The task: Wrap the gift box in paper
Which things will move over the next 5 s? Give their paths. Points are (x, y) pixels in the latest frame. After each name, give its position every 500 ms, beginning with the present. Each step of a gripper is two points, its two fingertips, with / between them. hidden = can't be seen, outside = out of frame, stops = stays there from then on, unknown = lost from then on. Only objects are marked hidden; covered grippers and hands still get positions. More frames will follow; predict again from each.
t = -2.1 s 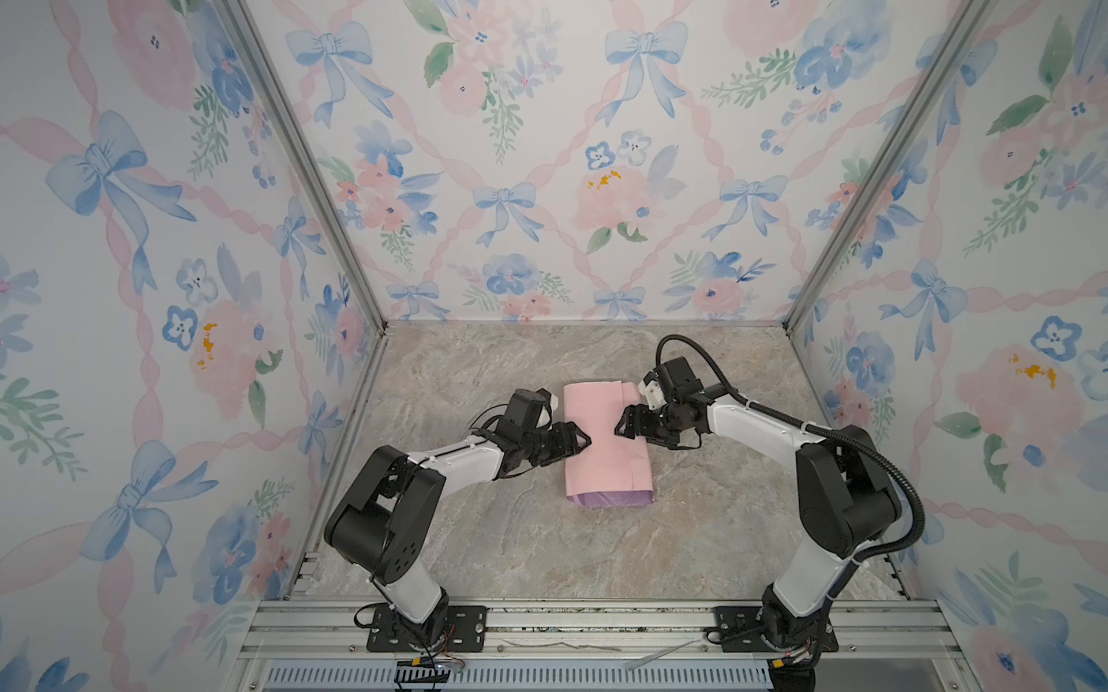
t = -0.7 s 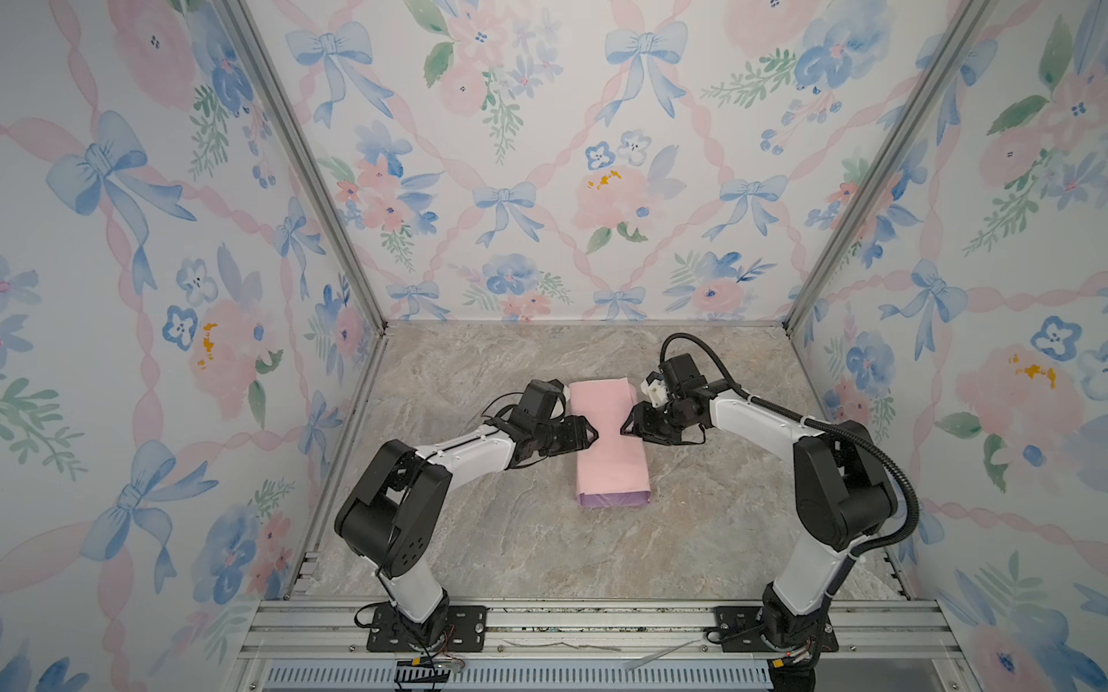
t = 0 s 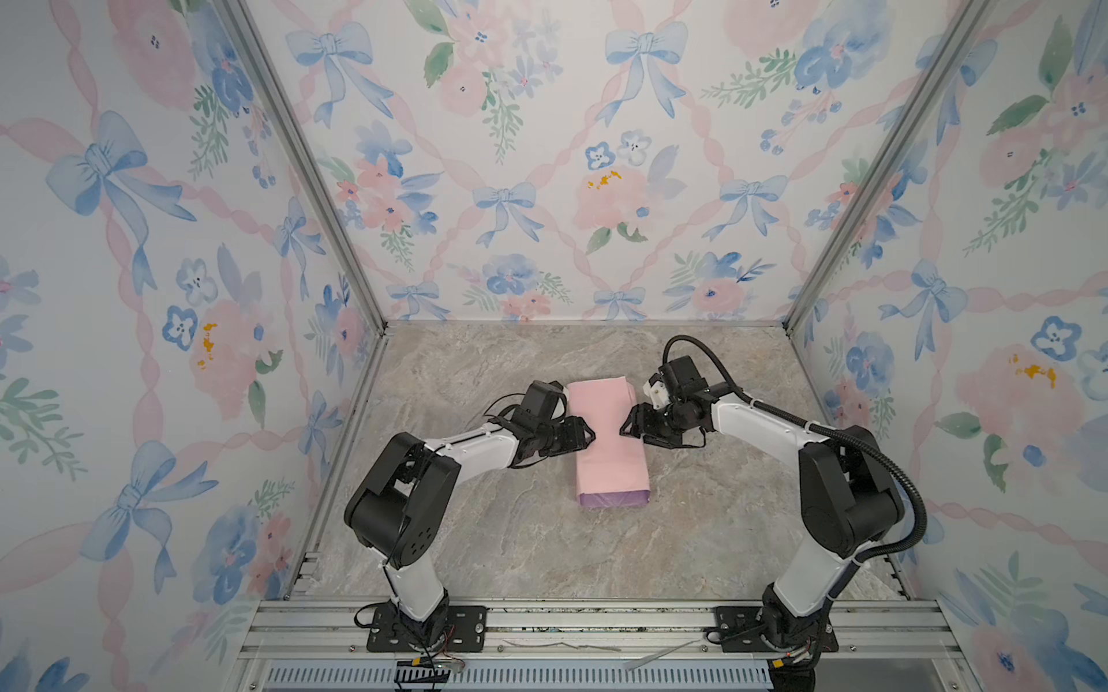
robot's left gripper: (575, 441)/(593, 436) (578, 439)/(595, 436) (575, 437)/(597, 435) (578, 433)/(596, 433) (578, 432)/(604, 435) (575, 432)/(597, 432) (579, 431)/(597, 432) (575, 422)/(594, 423) (596, 407)/(607, 409) (614, 422)/(620, 424) (614, 422)/(620, 423)

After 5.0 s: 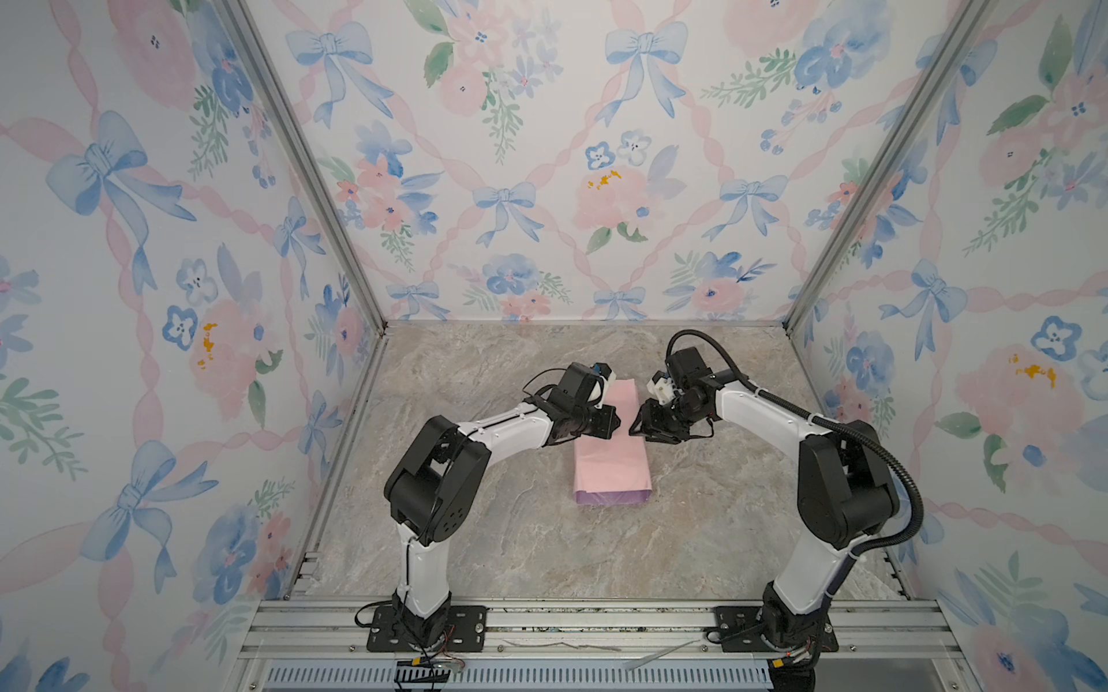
robot's right gripper: (631, 432)/(646, 437) (632, 434)/(643, 438) (633, 433)/(649, 439) (676, 392)/(695, 400) (686, 377)/(701, 384) (678, 386)/(690, 391) (679, 391)/(688, 395) stops

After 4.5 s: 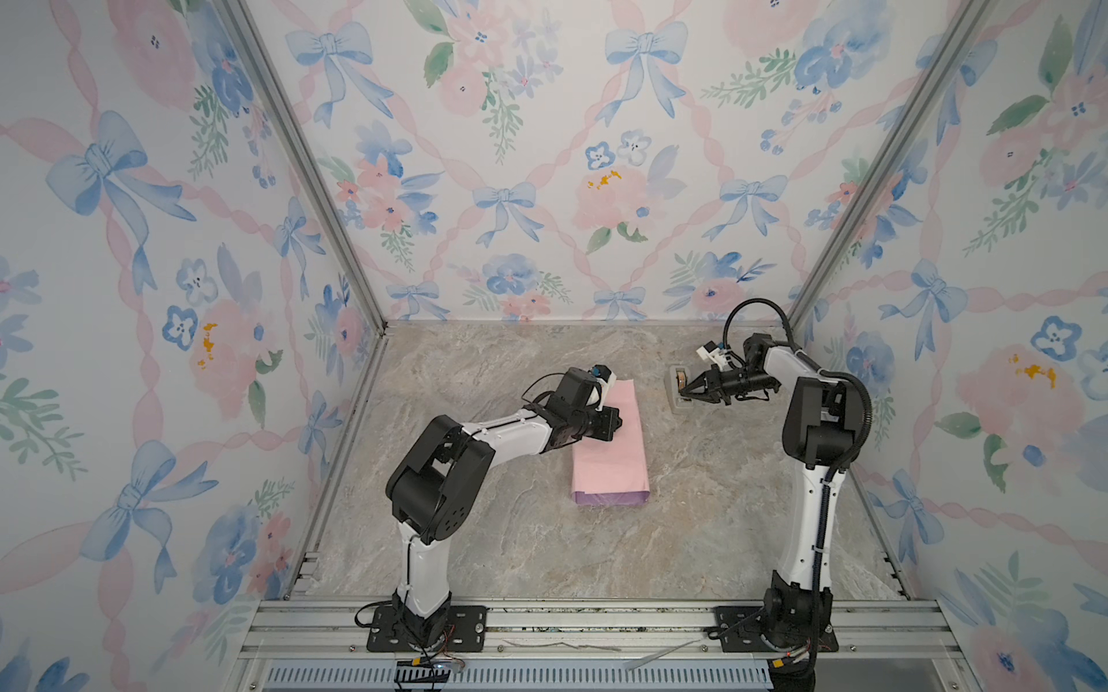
piece of clear tape: (682, 391) (682, 391) (684, 393) (686, 405) (686, 415) (686, 417) (688, 417) (686, 412) (680, 403) (666, 399) (636, 413)
robot's right gripper: (680, 393)/(681, 394) (681, 395)/(681, 395) (686, 388)/(686, 389) (688, 408)/(689, 408) (688, 415)/(688, 415) (688, 421)/(689, 422) (692, 419)/(692, 420) (694, 420)/(695, 420) (699, 421)/(700, 422) (664, 400)/(664, 400) (638, 414)/(638, 414)

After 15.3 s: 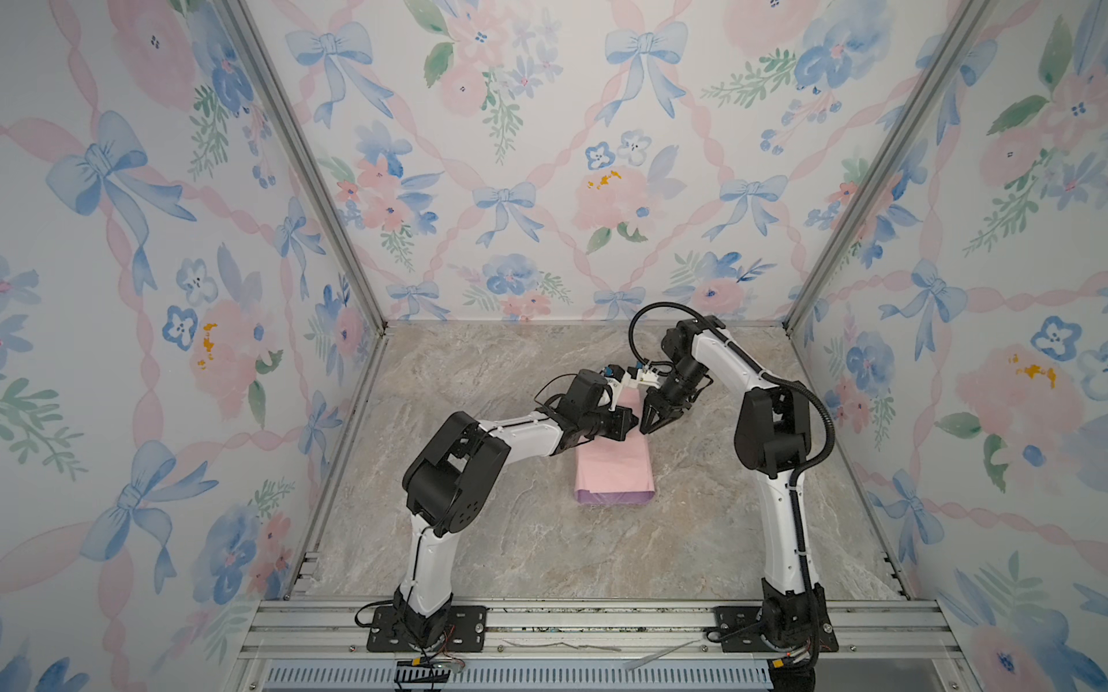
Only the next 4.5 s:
robot's left gripper: (636, 421)/(637, 421) (636, 421)/(636, 421) (635, 421)/(636, 421) (635, 421)/(636, 421) (635, 421)/(636, 421) (635, 421)/(636, 421) (629, 420)/(634, 421) (581, 405)/(597, 404) (562, 429)/(577, 427) (561, 430)/(574, 428)
robot's right gripper: (644, 432)/(648, 431) (648, 434)/(651, 434) (649, 440)/(653, 439) (667, 418)/(674, 418) (639, 427)/(648, 429) (639, 428)/(644, 429) (638, 424)/(653, 428) (629, 424)/(652, 427) (624, 428)/(641, 432) (628, 427)/(633, 428)

